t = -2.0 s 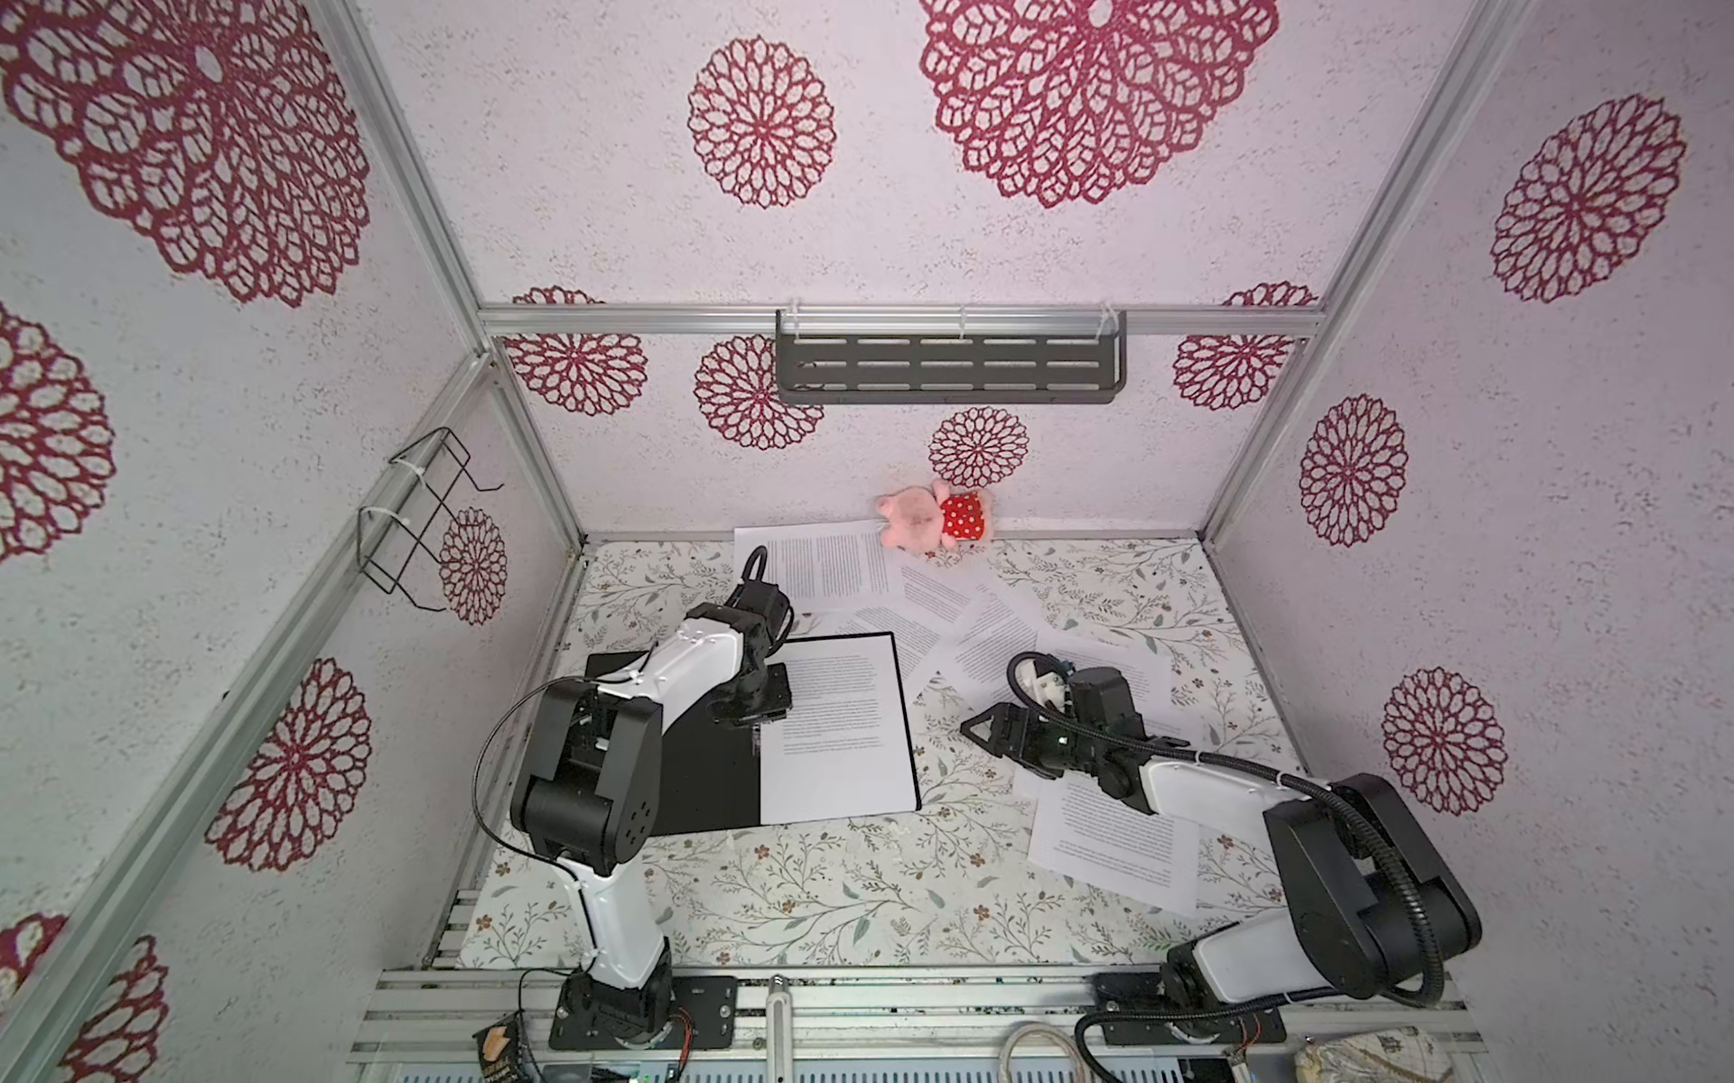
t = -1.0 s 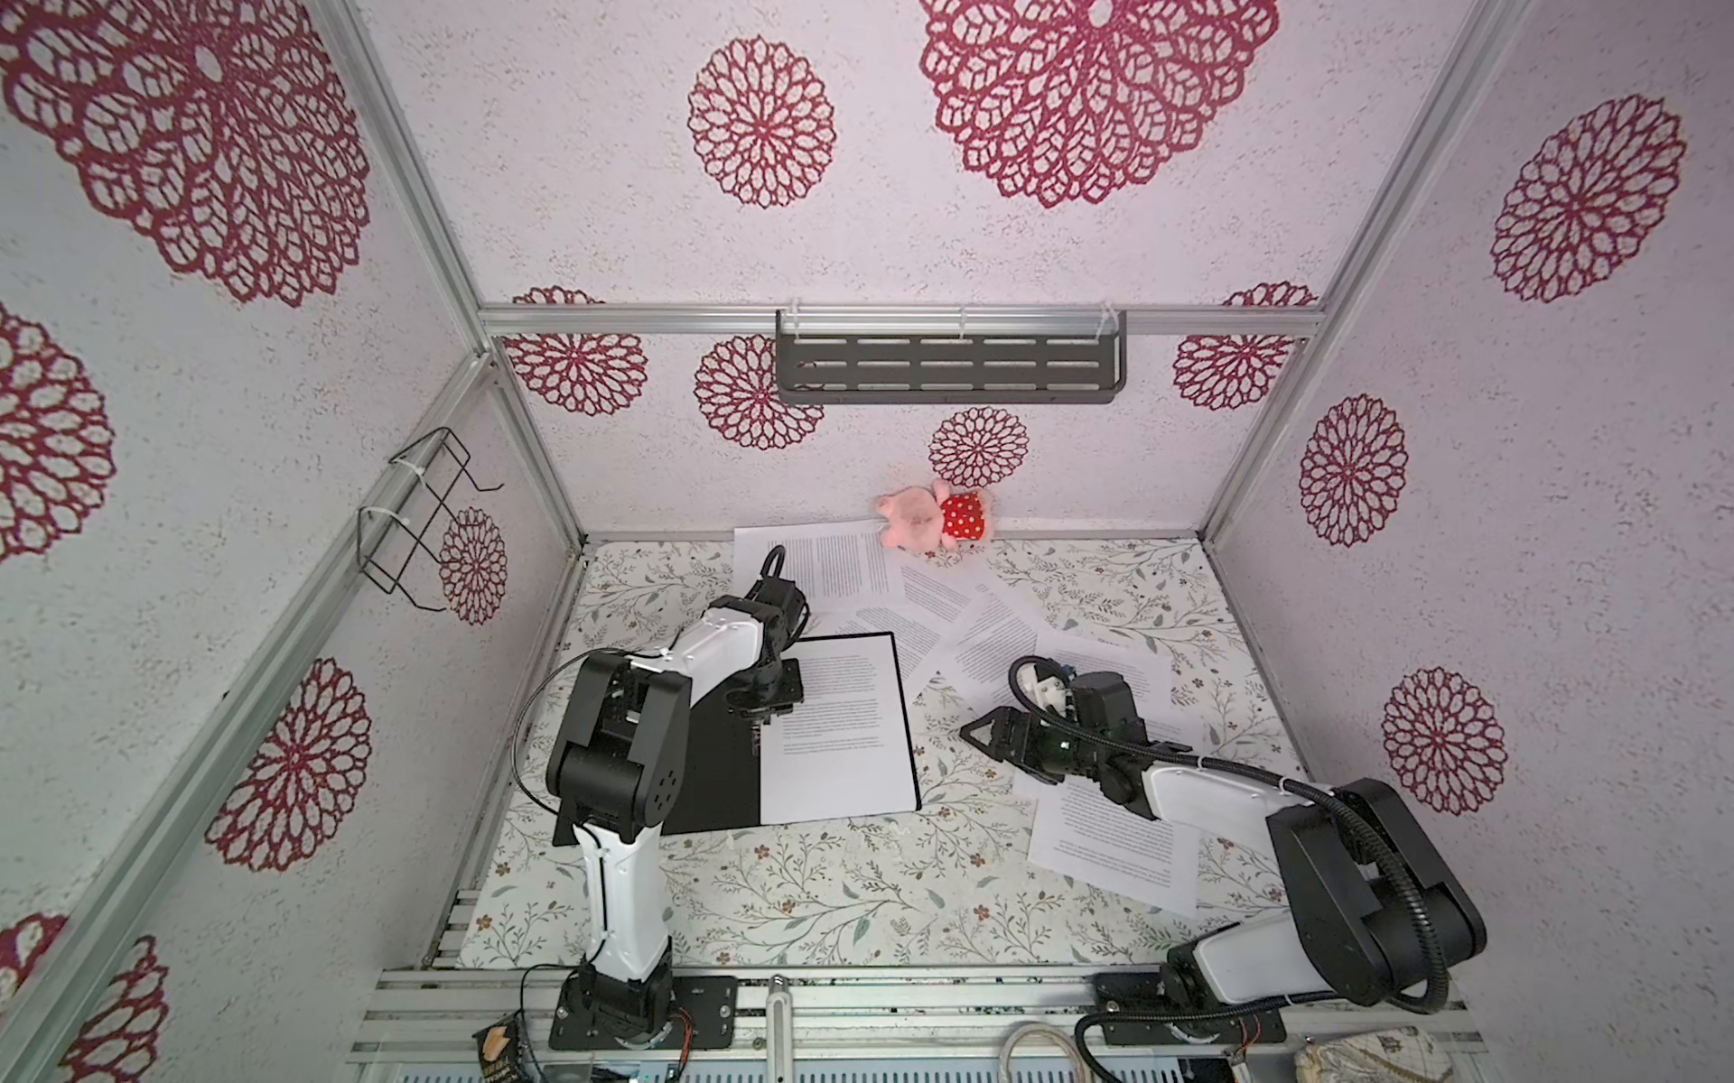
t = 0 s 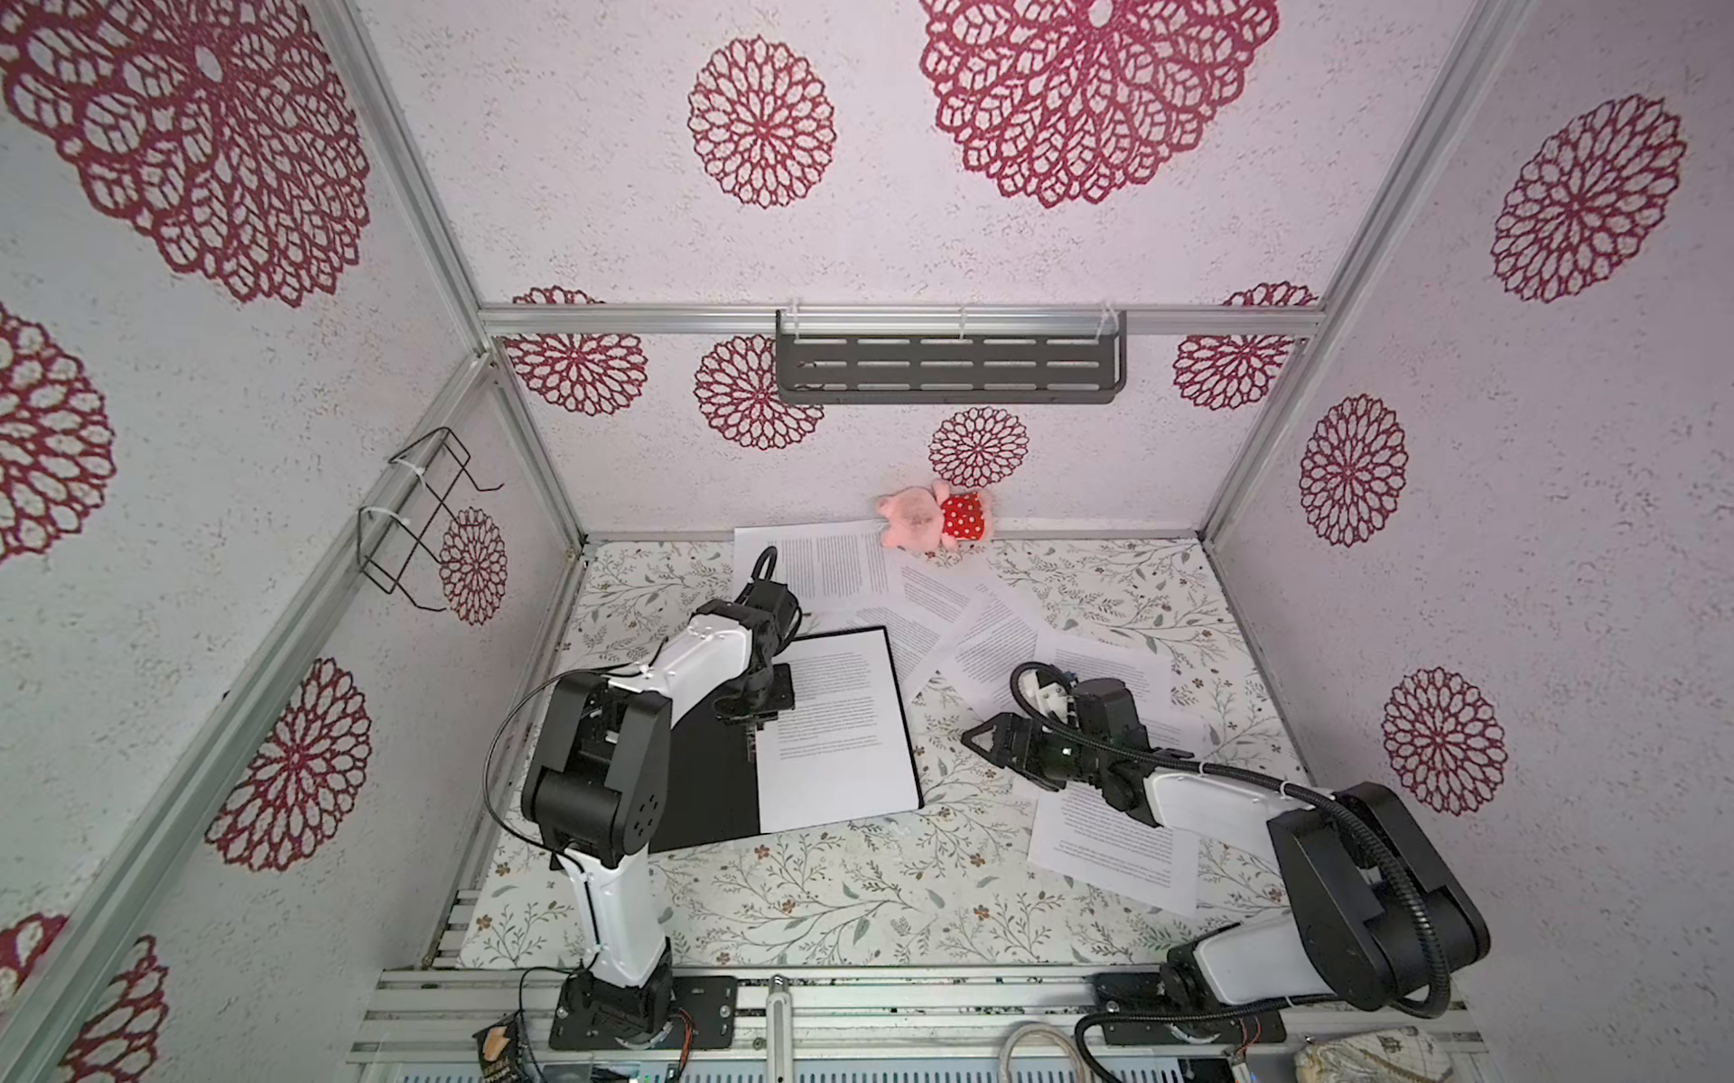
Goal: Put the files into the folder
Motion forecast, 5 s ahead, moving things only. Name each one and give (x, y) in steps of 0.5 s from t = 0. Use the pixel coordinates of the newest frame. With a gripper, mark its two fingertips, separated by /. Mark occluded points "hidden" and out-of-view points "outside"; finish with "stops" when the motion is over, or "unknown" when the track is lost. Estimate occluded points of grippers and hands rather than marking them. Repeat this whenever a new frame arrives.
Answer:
open black folder: (740, 734) (734, 766) (734, 796) stops
white printed paper sheet: (1119, 796) (1119, 796) (1119, 796) (1119, 796) (1119, 796) (1107, 792) (1055, 776) (1027, 772) (1029, 774) (1037, 766) (1033, 758)
white printed paper sheet: (1097, 723) (1097, 723) (1097, 723) (1097, 723) (1097, 723) (1092, 722) (1066, 720) (1046, 717) stops
robot's left gripper: (754, 719)/(763, 718) (753, 747)/(761, 747) (757, 775)/(766, 774) (742, 755)/(788, 750) (859, 703)/(929, 701) (927, 722)/(995, 726) (943, 687)/(1009, 683) (959, 763)/(1022, 754) (965, 777)/(1027, 768) (987, 775)/(1048, 769) (984, 778)/(1044, 776)
robot's right gripper: (964, 738)/(1001, 757) (968, 733)/(1006, 751) (975, 743)/(1014, 762) (1004, 726)/(1051, 746) (1166, 736)/(1208, 792) (1165, 732)/(1196, 787) (1082, 721)/(1111, 772) (1081, 729)/(1121, 776) (1073, 760)/(1113, 803) (1059, 756)/(1096, 799) (1051, 723)/(1086, 762)

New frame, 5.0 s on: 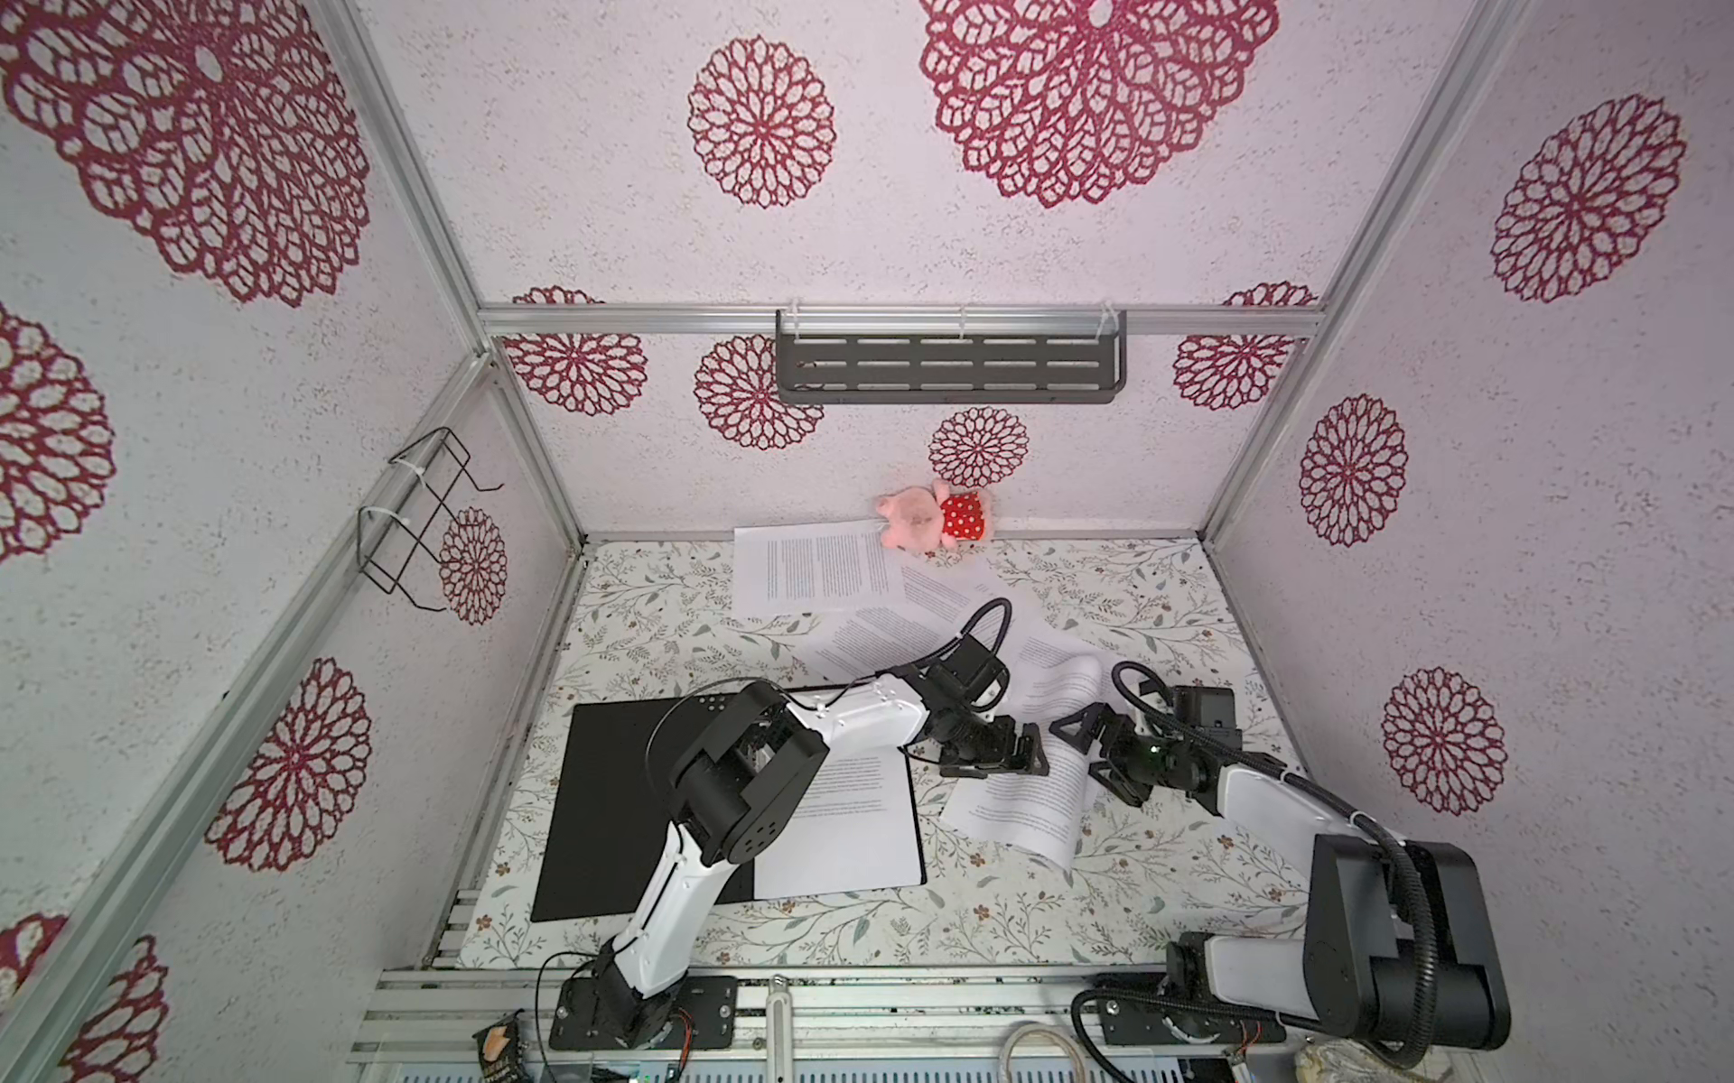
white printed paper sheet: (1032, 758) (1037, 760) (1040, 759) (1041, 756) (1044, 759) (1046, 761) (1062, 742) (1032, 701) (950, 671) (882, 663) (875, 733)
robot's left gripper: (984, 778)/(1044, 776) (982, 775)/(1041, 774) (980, 776)/(1036, 771) (980, 775)/(1035, 770) (980, 775)/(1034, 769) (980, 773)/(1034, 767) (927, 683)/(985, 676) (783, 661)/(843, 653) (724, 687)/(787, 678) (703, 675)/(759, 658) (708, 677)/(763, 659)
robot's right gripper: (1051, 728)/(1086, 768) (1050, 700)/(1079, 735) (1054, 728)/(1080, 766) (1070, 727)/(1094, 760) (1082, 742)/(1097, 764) (1091, 771)/(1093, 773) (1104, 738)/(1106, 741) (1076, 680)/(1078, 682) (964, 634)/(967, 635) (905, 635)/(908, 636) (921, 729)/(923, 729)

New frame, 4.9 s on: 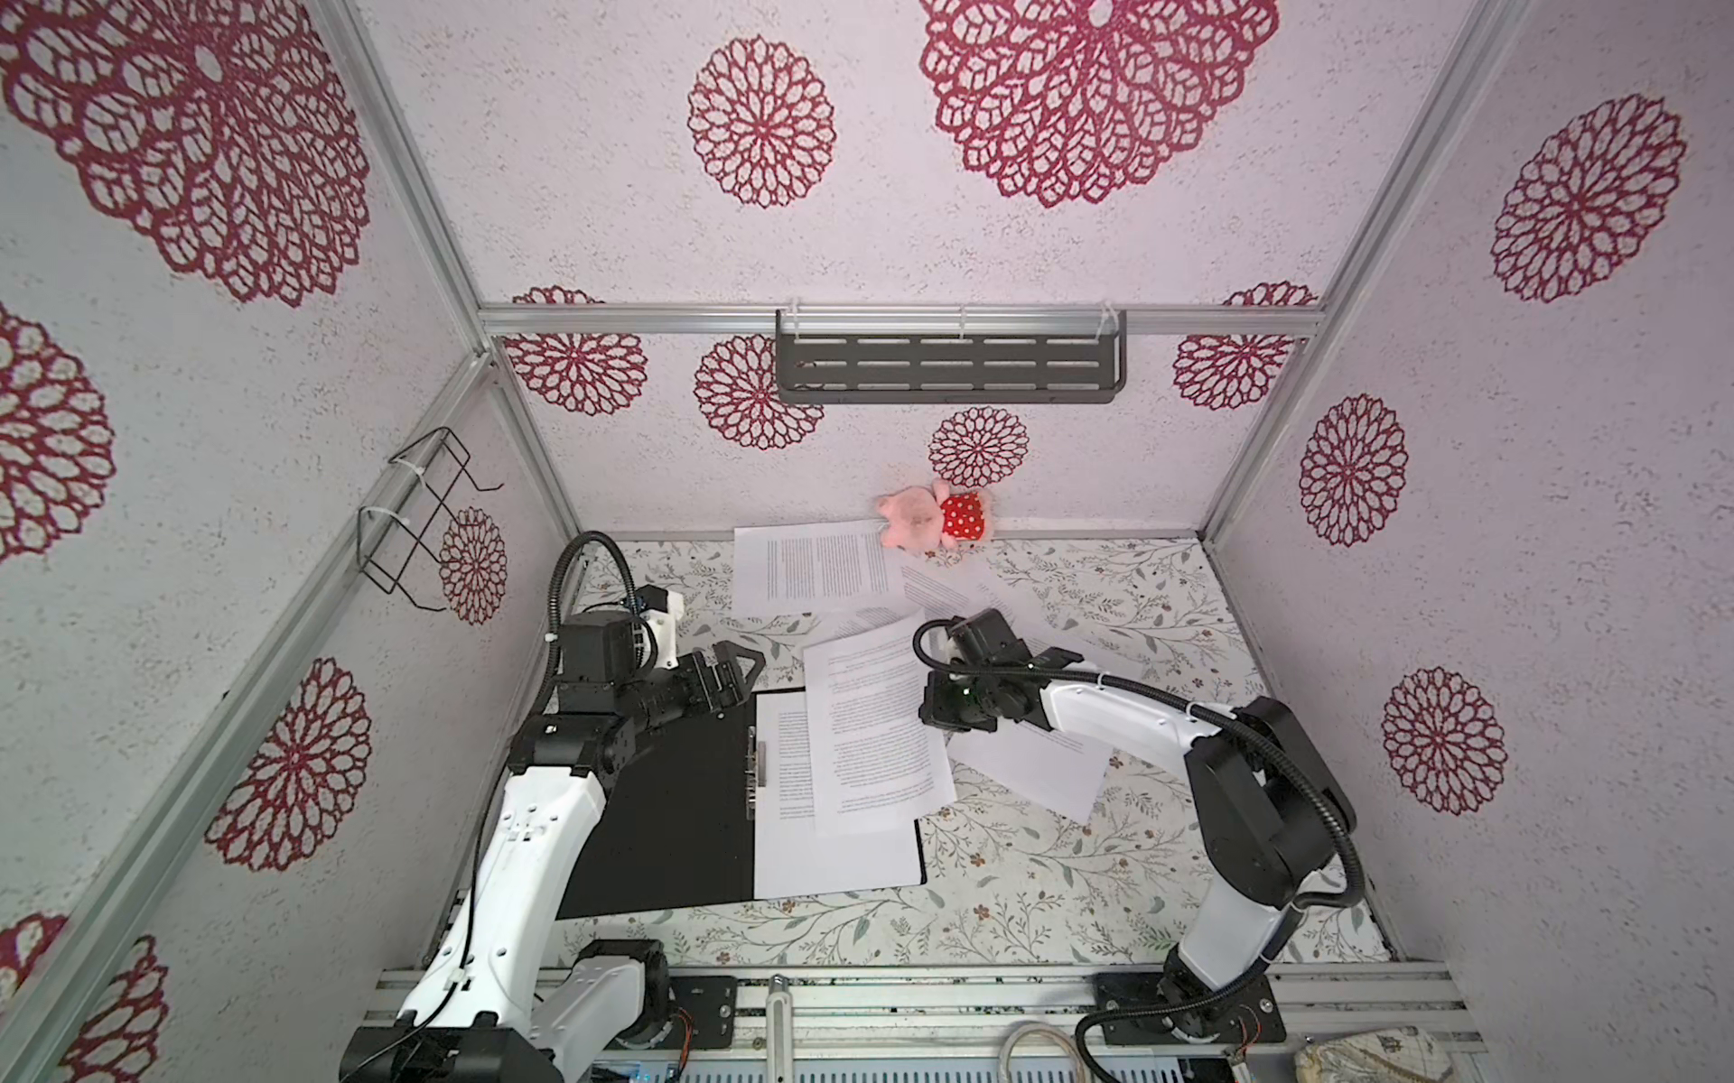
white printed paper sheet: (878, 726) (864, 761) (856, 772) (845, 777) stops
robot's left gripper: (708, 677)/(763, 659) (708, 677)/(763, 659) (708, 682)/(765, 664) (710, 690)/(768, 671) (704, 710)/(765, 691) stops
robot's right gripper: (919, 712)/(922, 713) (905, 745)/(908, 746) (902, 758)/(904, 758) (887, 761)/(890, 761) (882, 764)/(884, 764) (878, 765)/(880, 765) (874, 767)/(876, 768) (873, 768)/(875, 768) (868, 769)/(878, 770) (857, 771)/(892, 776) (906, 737)/(969, 742)

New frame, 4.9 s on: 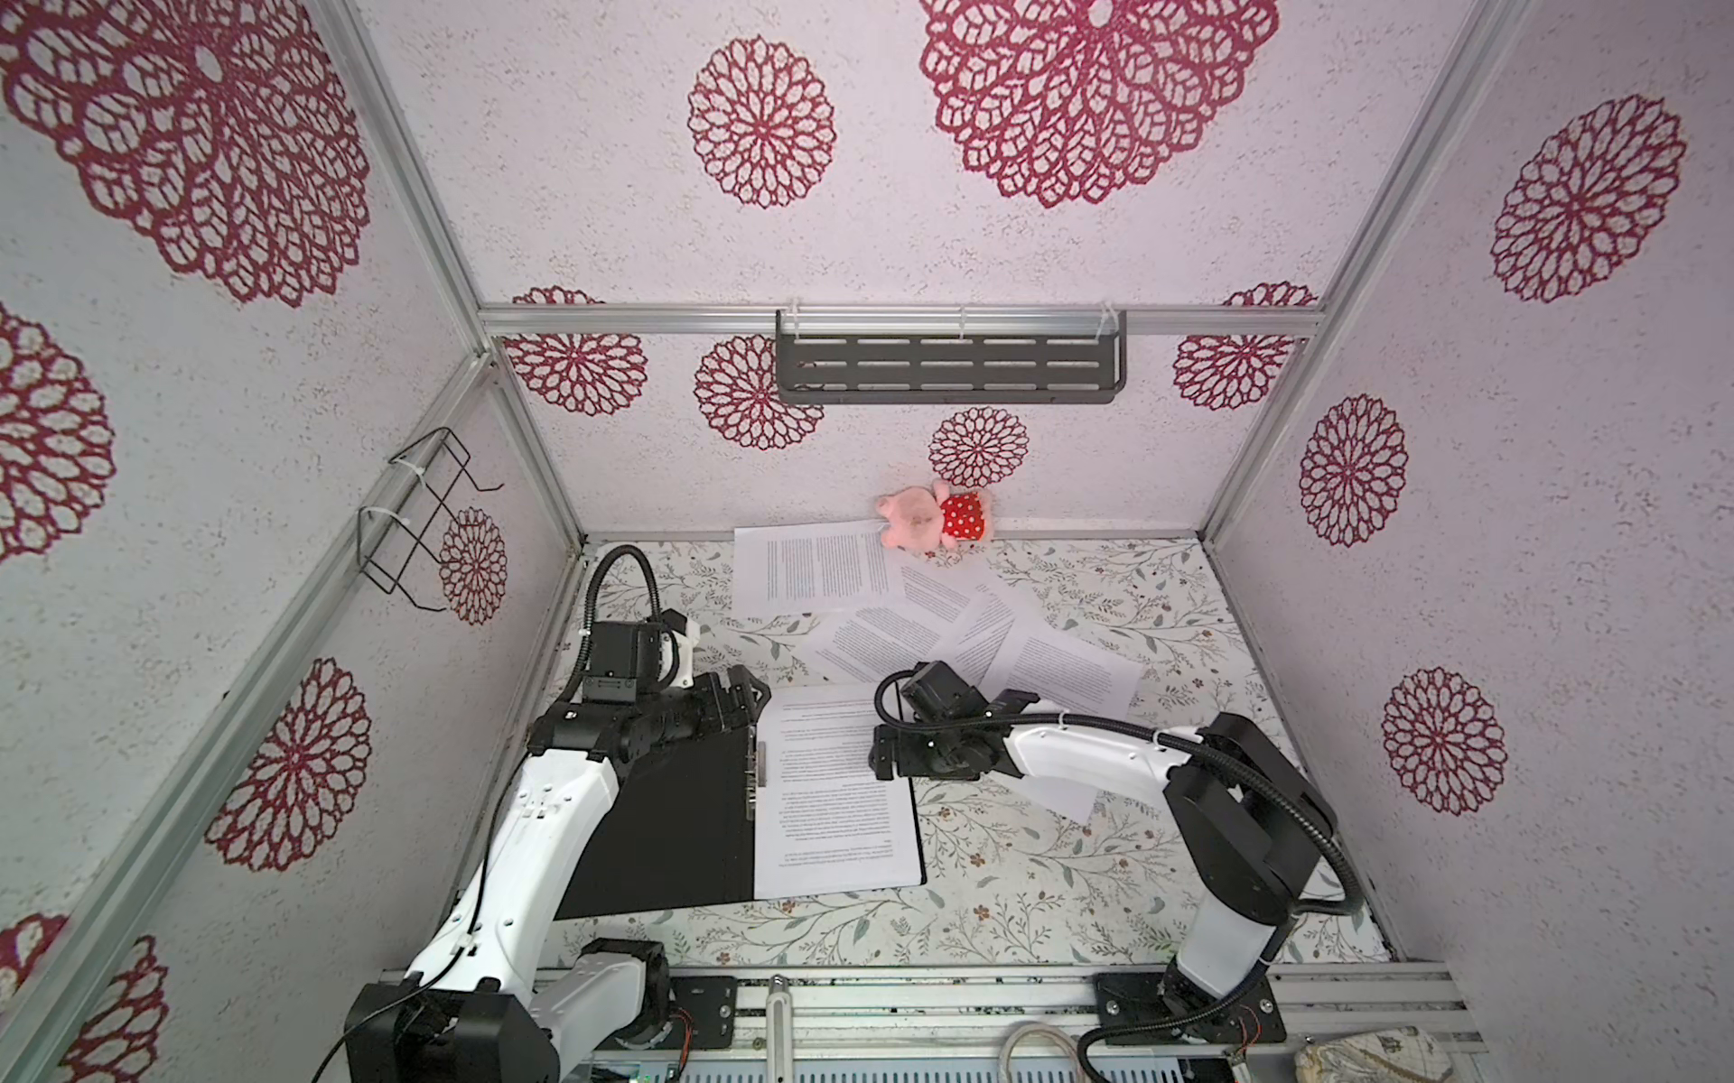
white printed paper sheet: (1046, 717) (1046, 717) (1032, 721) (1019, 725) (1010, 728) (1003, 731) stops
robot's left gripper: (710, 713)/(769, 693) (756, 722)/(815, 705) (881, 717)/(941, 713) (920, 717)/(980, 713) (948, 755)/(1006, 755) stops
robot's right gripper: (874, 759)/(936, 761) (1106, 668)/(1164, 705) (1103, 640)/(1153, 673) (1047, 637)/(1094, 659) (1036, 658)/(1081, 679) (1039, 660)/(1079, 684) (1035, 683)/(1069, 710) (1033, 727)/(1064, 757) (1034, 715)/(1058, 737) (1035, 715)/(1050, 729) (1039, 719)/(1045, 725)

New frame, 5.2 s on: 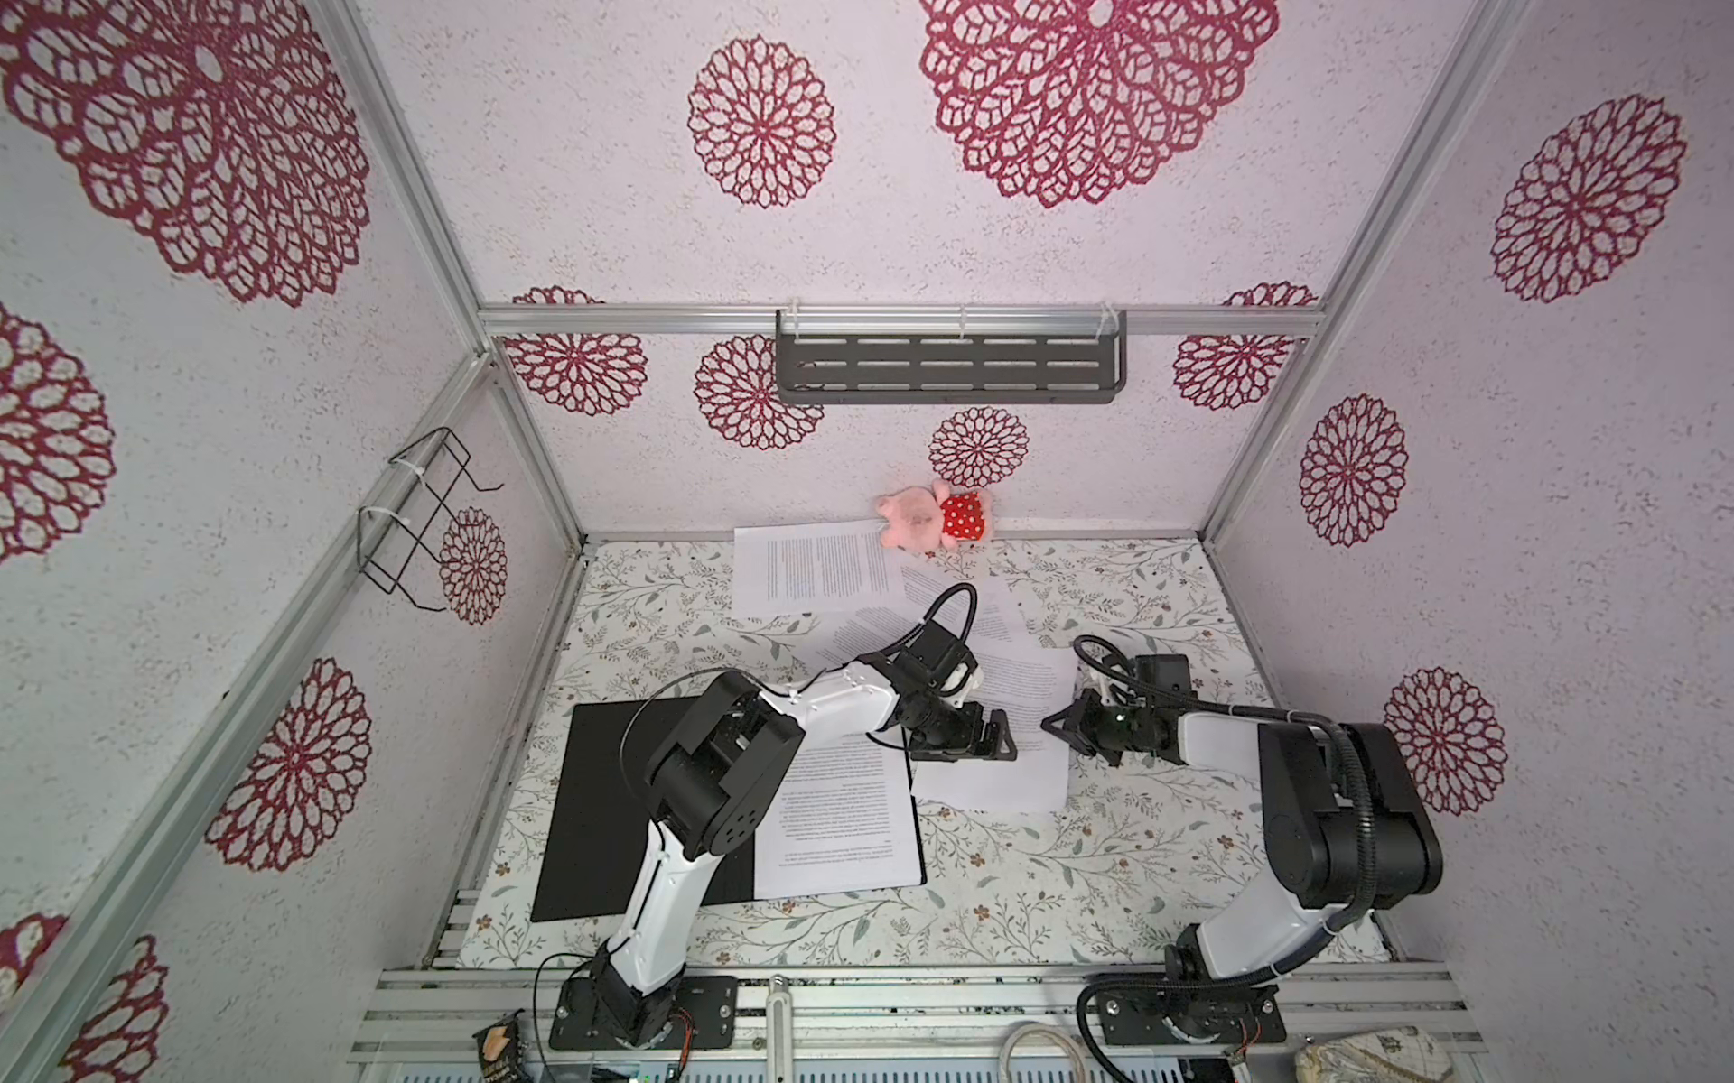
white printed paper sheet: (992, 726) (1011, 714) (1030, 702) (1049, 690) (945, 672) (885, 708) (867, 760) (848, 772) (840, 779) stops
robot's left gripper: (959, 757)/(1016, 756) (966, 680)/(1020, 678) (841, 641)/(900, 650) (738, 688)/(808, 702) (712, 695)/(786, 701) (715, 698)/(788, 703) (702, 714)/(777, 719) (695, 736)/(771, 743) stops
robot's right gripper: (1042, 724)/(1044, 726) (1060, 698)/(1062, 700) (1074, 690)/(1076, 692) (1076, 676)/(1079, 678) (944, 637)/(946, 638) (923, 689)/(926, 690) (902, 737)/(905, 737) (885, 750)/(887, 751) (875, 756)/(877, 756) stops

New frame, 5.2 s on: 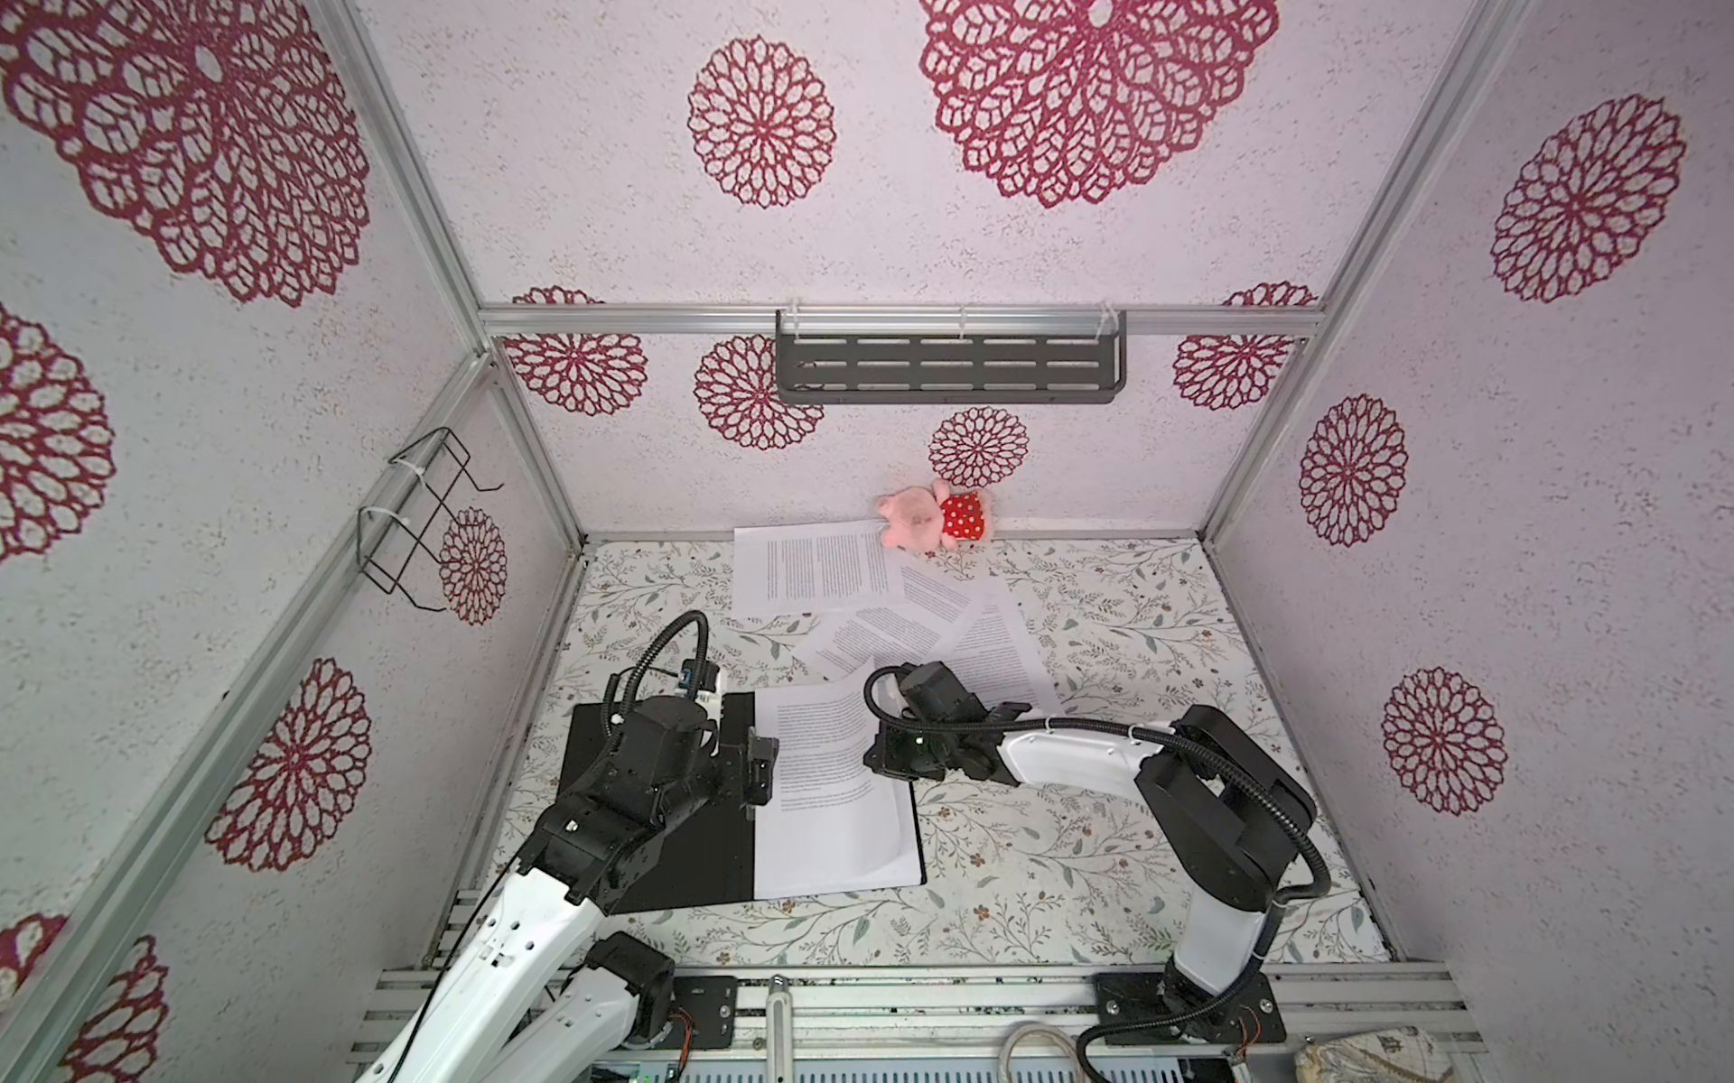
white printed paper sheet: (981, 658) (981, 658) (981, 658) (981, 658) (981, 658) (981, 658) (982, 659) (1004, 671) (1021, 707) stops
robot's left gripper: (701, 737)/(776, 745) (702, 738)/(777, 746) (703, 738)/(777, 746) (703, 738)/(777, 746) (704, 738)/(778, 747) (712, 741)/(785, 750) (781, 725)/(845, 724) (854, 693)/(916, 693) (937, 685)/(997, 688) (984, 720)/(1041, 718) (979, 737)/(1034, 734)
robot's right gripper: (864, 760)/(867, 761) (863, 762)/(865, 762) (862, 762)/(864, 763) (854, 762)/(872, 765) (854, 759)/(903, 766) (973, 664)/(1031, 680) (999, 670)/(1055, 685) (1024, 700)/(1081, 710) (1035, 753)/(1097, 769) (1082, 674)/(1137, 705) (1079, 657)/(1129, 690)

